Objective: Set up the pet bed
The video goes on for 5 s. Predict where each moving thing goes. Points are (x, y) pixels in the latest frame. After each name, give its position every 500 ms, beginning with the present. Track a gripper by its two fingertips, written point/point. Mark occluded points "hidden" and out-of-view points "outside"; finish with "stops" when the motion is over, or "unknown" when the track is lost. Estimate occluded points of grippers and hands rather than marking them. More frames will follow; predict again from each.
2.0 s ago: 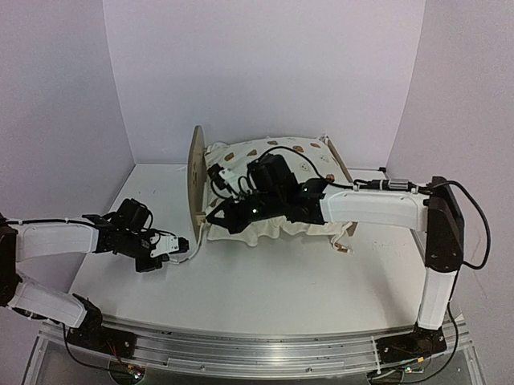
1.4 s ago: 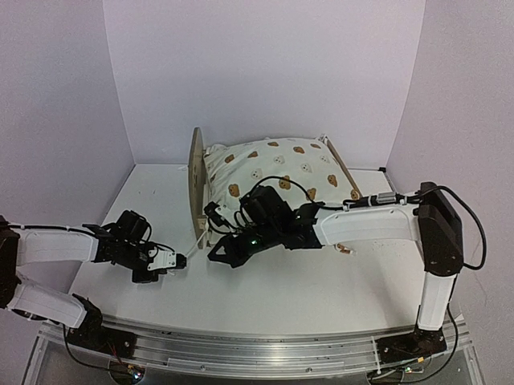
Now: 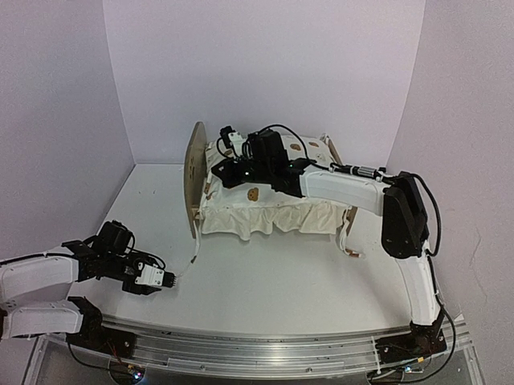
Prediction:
wooden pet bed frame: (268, 186) (268, 186) (268, 186) (268, 186) (266, 187) (255, 196) (239, 209) (239, 209) (242, 209) (261, 209) (280, 207)
large bear-print cushion with ties: (273, 186) (273, 186) (273, 186) (273, 186) (272, 188) (259, 198) (238, 213) (239, 213) (241, 213) (252, 213) (258, 212)
robot's left gripper: (162, 271)/(159, 288) (160, 256)/(161, 274) (159, 245)/(162, 267) (158, 201)/(171, 219) (159, 189)/(173, 201) (162, 178)/(177, 190) (164, 166)/(178, 178) (165, 234)/(168, 248) (169, 226)/(173, 239) (185, 210)/(189, 222) (209, 194)/(213, 205)
robot's right gripper: (214, 171)/(214, 171) (187, 248)/(191, 244) (248, 254)/(266, 242) (359, 177)/(374, 182) (346, 184)/(353, 188) (336, 218)/(343, 220) (302, 249)/(320, 250) (334, 163)/(349, 165) (316, 185)/(328, 186) (322, 212)/(333, 214) (290, 249)/(304, 249)

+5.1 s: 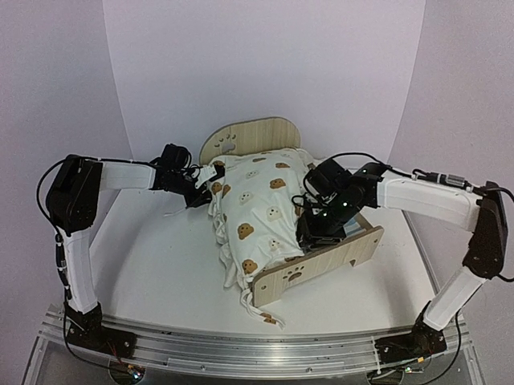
wooden pet bed frame: (284, 207) (284, 207) (279, 210) (260, 214) (239, 212) (234, 209) (234, 209) (234, 211) (242, 213) (251, 210) (251, 207)
large bear-print cushion with ties: (259, 212) (268, 212) (262, 214) (245, 213) (227, 203) (220, 197) (220, 197) (221, 198) (228, 196) (238, 190) (239, 188)
small bear-print pillow: (311, 169) (311, 169) (316, 176) (328, 185) (343, 191) (351, 196) stops
robot's left gripper: (211, 189)/(215, 201) (202, 180)/(209, 197) (178, 196)/(187, 209) (188, 206)/(199, 214) (196, 163)/(207, 172) (168, 144)/(183, 156) (121, 136)/(137, 149) (128, 232)/(138, 246) (142, 224)/(151, 234) (152, 185)/(162, 194) (147, 151)/(158, 162)
robot's right gripper: (297, 245)/(312, 246) (361, 195)/(376, 198) (353, 225)/(365, 229) (325, 250)/(339, 254) (273, 263)/(289, 264) (292, 225)/(312, 225) (320, 156)/(335, 158) (319, 168)/(325, 168) (329, 190)/(335, 189) (329, 209)/(343, 212) (345, 213)/(358, 212)

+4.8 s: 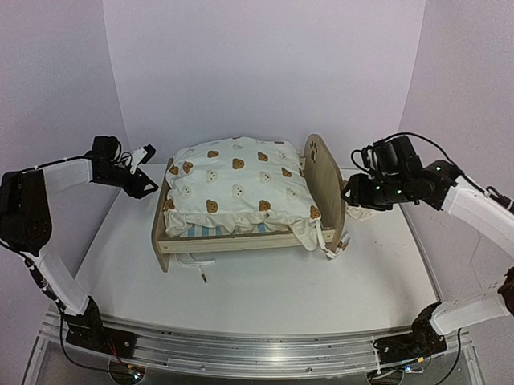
robot's left gripper: (147, 178)/(157, 188) (196, 149)/(205, 168) (263, 198)/(266, 222) (253, 210)/(253, 215) (245, 188)/(245, 188) (241, 183)/(241, 183) (241, 183)/(241, 183) (241, 183)/(241, 183) (241, 190)/(241, 190) stops
robot's right gripper: (341, 196)/(357, 199) (333, 262)/(341, 258) (325, 243)/(333, 240) (321, 250)/(327, 247) (317, 239)/(322, 238) (308, 249)/(318, 244) (304, 256)/(311, 251) (310, 248)/(310, 248) (307, 194)/(307, 194) (319, 173)/(319, 173) (323, 180)/(323, 180)

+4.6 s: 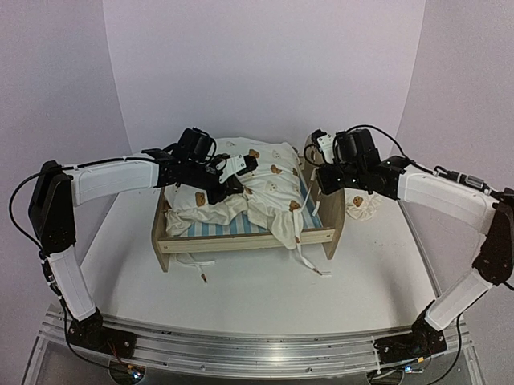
wooden pet bed frame: (251, 207) (252, 206) (253, 206) (253, 206) (253, 206) (253, 206) (253, 205) (258, 197) (259, 192) (259, 188) (259, 187)
large bear-print cushion with ties: (238, 184) (239, 185) (240, 186) (241, 188) (242, 189) (242, 189) (242, 188) (247, 180) (247, 174) (243, 171) (243, 170)
robot's left gripper: (242, 190)/(242, 191) (244, 190)/(244, 190) (248, 194)/(248, 195) (255, 197)/(255, 198) (258, 200)/(260, 214) (260, 227)/(260, 247) (255, 243)/(256, 246) (268, 226)/(269, 228) (274, 211)/(275, 213) (278, 201)/(280, 201) (281, 198)/(283, 198)
robot's right gripper: (319, 173)/(319, 173) (322, 186)/(322, 186) (319, 222)/(330, 218) (328, 229)/(340, 228) (332, 235)/(348, 235) (333, 258)/(348, 259) (328, 271)/(340, 272) (333, 257)/(345, 259) (334, 216)/(346, 218) (331, 204)/(346, 206) (328, 197)/(345, 200)

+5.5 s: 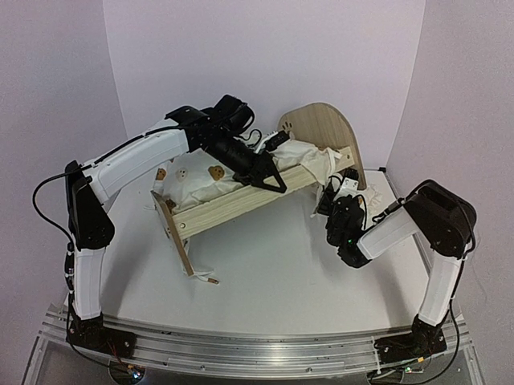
wooden pet bed frame: (259, 184) (259, 185) (259, 186) (260, 183) (258, 182) (239, 184) (231, 188) (230, 191) stops
large bear-print cushion with ties: (241, 167) (241, 167) (242, 168) (241, 164) (239, 163) (227, 168) (223, 172) (224, 175) (225, 176) stops
robot's left gripper: (284, 190)/(286, 190) (284, 190)/(286, 190) (283, 192)/(284, 192) (281, 187)/(282, 187) (280, 185)/(281, 184) (251, 194)/(253, 195) (234, 218)/(234, 220) (233, 224)/(233, 226) (235, 215)/(236, 227) (238, 193)/(233, 210) (280, 258)/(273, 282)
robot's right gripper: (330, 184)/(344, 188) (337, 190)/(338, 190) (332, 199)/(338, 199) (328, 190)/(346, 189) (340, 194)/(340, 194) (334, 229)/(334, 229) (314, 273)/(314, 273) (304, 276)/(304, 276) (310, 286)/(310, 286) (305, 295)/(305, 295) (299, 291)/(299, 291)

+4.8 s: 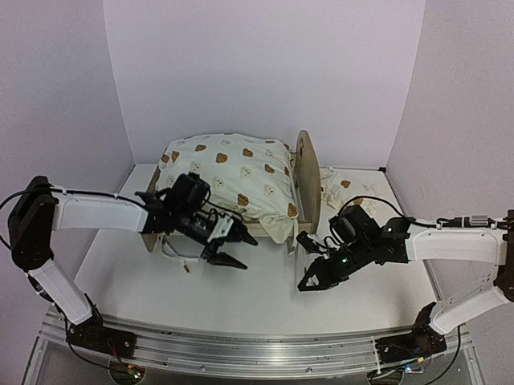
robot's left gripper: (256, 242)/(247, 265) (297, 252)/(294, 276) (305, 256)/(304, 268) (304, 262)/(304, 262) (290, 243)/(290, 243) (291, 240)/(291, 241) (291, 239)/(291, 239) (291, 238)/(291, 239) (289, 239)/(289, 239) (282, 246)/(282, 246) (263, 258)/(258, 276)
robot's right gripper: (300, 289)/(300, 289) (296, 291)/(296, 291) (294, 292)/(294, 292) (292, 284)/(298, 283) (315, 277)/(325, 273) (284, 252)/(296, 249) (285, 246)/(294, 246) (278, 244)/(285, 243) (295, 254)/(295, 254) (291, 261)/(291, 261) (291, 262)/(291, 262)

